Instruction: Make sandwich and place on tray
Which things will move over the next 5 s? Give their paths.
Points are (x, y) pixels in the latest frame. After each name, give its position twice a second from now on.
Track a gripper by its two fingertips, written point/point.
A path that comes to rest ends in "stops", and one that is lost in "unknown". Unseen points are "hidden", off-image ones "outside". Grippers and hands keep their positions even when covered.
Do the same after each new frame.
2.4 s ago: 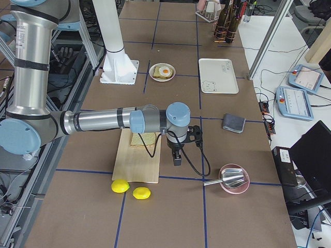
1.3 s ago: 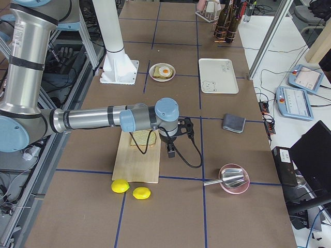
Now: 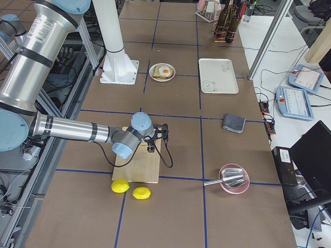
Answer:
plain bread slice: (143, 138) (143, 138) (143, 138) (143, 138) (143, 138) (144, 136) (147, 126) (151, 117) (162, 100) (165, 87) (163, 78)
robot's right gripper: (153, 137)/(153, 149) (151, 136)/(152, 146) (150, 138)/(150, 147) (150, 140)/(150, 147) (150, 143)/(150, 144) (149, 140)/(149, 141) (150, 131)/(150, 131) (157, 119)/(157, 119) (172, 98)/(172, 98) (178, 78)/(178, 78) (173, 66)/(173, 67)

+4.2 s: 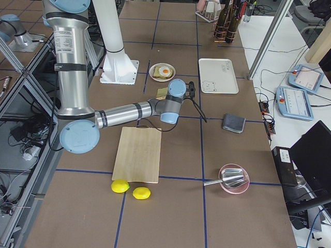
plain bread slice: (167, 94) (164, 84) (162, 74) (161, 67) stops
robot's left gripper: outside outside outside outside outside outside outside outside outside outside/(191, 1) (194, 17)/(188, 20)
robot's right gripper: (176, 91)/(176, 92) (177, 71)/(177, 72) (170, 66)/(170, 66) (166, 69)/(166, 69) (166, 71)/(166, 72) (171, 74)/(171, 78) (181, 78)/(181, 90) (192, 95)/(194, 106) (192, 125)/(198, 138) (183, 152)/(189, 168) (173, 156)/(177, 174)

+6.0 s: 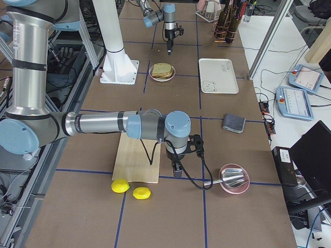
plain bread slice: (162, 69) (162, 69) (162, 69) (162, 69) (162, 69) (163, 69) (167, 68) (188, 61) (199, 64) (210, 68) (218, 70)
round white plate: (162, 72) (162, 72) (162, 72) (162, 72) (163, 72) (163, 72) (167, 71) (187, 64) (199, 67) (210, 70) (219, 72)
toast with fried egg: (162, 72) (162, 72) (162, 72) (162, 72) (163, 72) (163, 73) (167, 72) (188, 65) (199, 68) (210, 71) (219, 73)
robot's left gripper: (171, 52)/(170, 56) (168, 60)/(166, 63) (167, 63)/(166, 65) (165, 65)/(164, 66) (164, 66)/(164, 67) (164, 67)/(164, 67) (170, 64)/(170, 64) (186, 58)/(186, 58) (207, 58)/(207, 59) (215, 63)/(215, 63) (217, 64)/(217, 64)

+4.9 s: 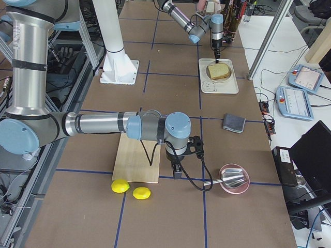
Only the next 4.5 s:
robot's left gripper: (216, 64)/(216, 64) (217, 62)/(218, 65) (218, 50)/(218, 54) (211, 29)/(208, 34) (204, 13)/(201, 19) (193, 4)/(189, 8) outside/(181, 2) stops

